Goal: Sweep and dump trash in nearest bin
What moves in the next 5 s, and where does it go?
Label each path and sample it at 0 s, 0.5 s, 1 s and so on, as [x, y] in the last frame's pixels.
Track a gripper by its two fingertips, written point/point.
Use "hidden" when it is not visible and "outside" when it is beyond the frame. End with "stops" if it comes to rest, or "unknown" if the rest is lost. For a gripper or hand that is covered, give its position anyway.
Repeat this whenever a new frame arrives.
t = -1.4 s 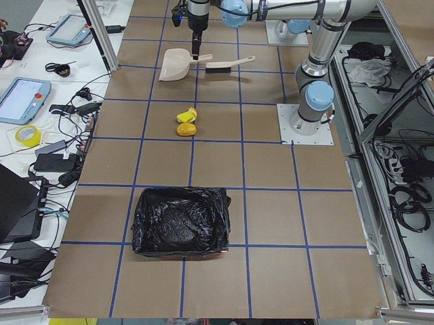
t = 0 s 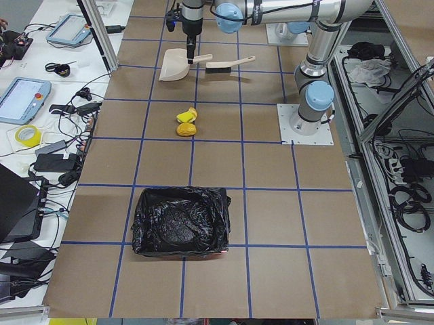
beige dustpan: [179, 64] [179, 64] [179, 64] [179, 64] [179, 64] [179, 64] [179, 62] [178, 61] [167, 68] [153, 76] [139, 85]
hand brush with black bristles: [225, 66] [225, 66] [225, 66] [225, 66] [225, 66] [225, 66] [225, 66] [225, 66] [222, 63] [218, 60] [214, 56]
left gripper: [190, 64]/[191, 60] [183, 58]/[183, 55] [175, 53]/[176, 50] [177, 53]/[177, 49] [188, 58]/[188, 54] [195, 60]/[195, 56] [198, 61]/[198, 56] [202, 61]/[202, 57] [193, 70]/[194, 66] [180, 82]/[182, 78] [167, 94]/[171, 90]
right gripper: outside outside outside outside [245, 60]/[245, 55] [245, 61]/[245, 56] [245, 64]/[245, 59] [245, 66]/[245, 61] [243, 64]/[243, 59] [239, 60]/[239, 56] [235, 56]/[235, 52]

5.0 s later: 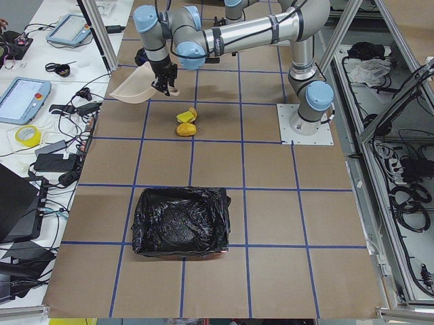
beige dustpan: [138, 85] [151, 107] [164, 129] [177, 150] stops
hand brush with black bristles: [214, 56] [208, 65] [201, 74] [195, 83] [196, 95] [198, 107] [198, 111] [198, 114] stops
orange-brown bread roll: [186, 129] [186, 129] [186, 129] [186, 129] [186, 129] [186, 129] [186, 132] [186, 135] [186, 138] [186, 141] [186, 144]
yellow sponge piece: [184, 117] hidden hidden hidden hidden hidden hidden hidden [180, 128] hidden hidden
left gripper: [167, 95]/[170, 90] [170, 121]/[175, 118] [174, 147]/[180, 145] [177, 174]/[184, 173] [174, 174]/[182, 174] [171, 173]/[178, 174] stops
right gripper: [235, 56]/[235, 52] [228, 66]/[228, 61] [222, 75]/[221, 71] [215, 85]/[215, 80] [217, 96]/[216, 91] [218, 107]/[218, 103] [218, 111]/[218, 106] stops

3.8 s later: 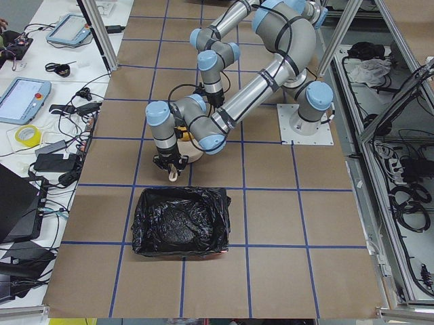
beige dustpan: [181, 152] [181, 152] [181, 152] [180, 152] [180, 152] [180, 152] [180, 152] [180, 152] [180, 152] [179, 150] [175, 144]
hand brush with black bristles: [198, 116] [198, 115] [199, 115] [197, 113] [189, 111] [184, 111] [186, 114] [188, 119] [192, 121] [192, 112] [188, 87]
orange-brown bread roll: [186, 136] [186, 139] [186, 142] [186, 145] [186, 145] [186, 145] [186, 146] [186, 148] [186, 149] [185, 146] [183, 141]
yellow sponge piece: [180, 128] hidden hidden hidden [176, 128] [176, 128] [176, 132] [174, 139] [174, 142] [174, 142] hidden
right gripper: [218, 115]/[218, 110] [218, 114]/[218, 109] [219, 113]/[219, 108] [217, 112]/[217, 107] [207, 110]/[207, 106] [203, 111]/[202, 107] [204, 115]/[204, 110] [208, 118]/[207, 113] [212, 119]/[211, 114] [213, 109]/[212, 105] [209, 87]/[208, 81]

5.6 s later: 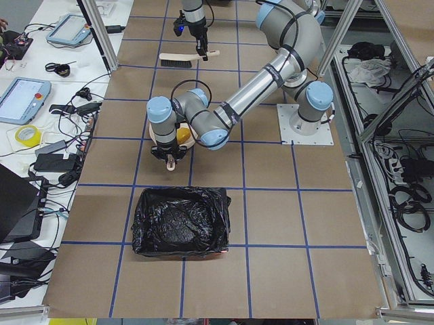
beige dustpan: [172, 138] [168, 156] [165, 173] [165, 205] [166, 237] [158, 239] [152, 232] [148, 214] [143, 191] [135, 149] [129, 112]
hand brush with black bristles: [183, 59] [193, 56] [202, 53] [211, 59] [218, 68] stops
orange-brown bread roll: [181, 135] hidden hidden hidden [188, 221] hidden hidden hidden [195, 204] stops
yellow sponge piece: hidden hidden [167, 178] [168, 206] [170, 237] [167, 227] [166, 221] [170, 220] stops
pale yellow croissant: hidden hidden [159, 166] [160, 192] [162, 222] [164, 216] [164, 212] stops
left gripper: [167, 161]/[174, 161] [177, 179]/[185, 177] [187, 197]/[195, 193] [194, 230]/[202, 226] [198, 264]/[206, 259] [186, 261]/[195, 254] [178, 251]/[186, 244] [172, 230]/[183, 225] [168, 205]/[178, 202] [164, 162]/[172, 156] [162, 124]/[167, 117]
right gripper: [205, 60]/[204, 55] [213, 58]/[213, 52] [221, 55]/[221, 50] [229, 60]/[229, 55] [237, 67]/[236, 61] [236, 65]/[236, 60] [236, 64]/[235, 59] [236, 63]/[235, 58] [236, 62]/[235, 57] [236, 58]/[235, 53] [235, 55]/[235, 50]

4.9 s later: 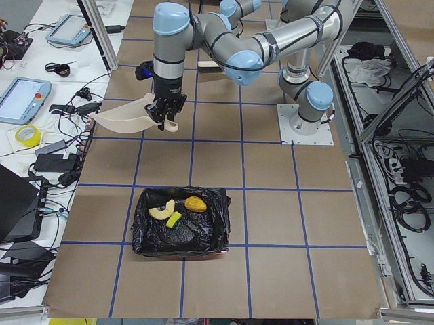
beige dustpan: [129, 117] [129, 97] [130, 78] [143, 71] [156, 65] [167, 61] [171, 61] stops
left gripper: [162, 129]/[167, 123] [163, 106]/[166, 99] [165, 83]/[165, 77] [175, 74]/[175, 68] [185, 65]/[185, 60] [193, 58]/[193, 53] [195, 58]/[195, 53] [197, 59]/[197, 54] [197, 59]/[197, 54] [196, 59]/[196, 54] [192, 58]/[192, 54]

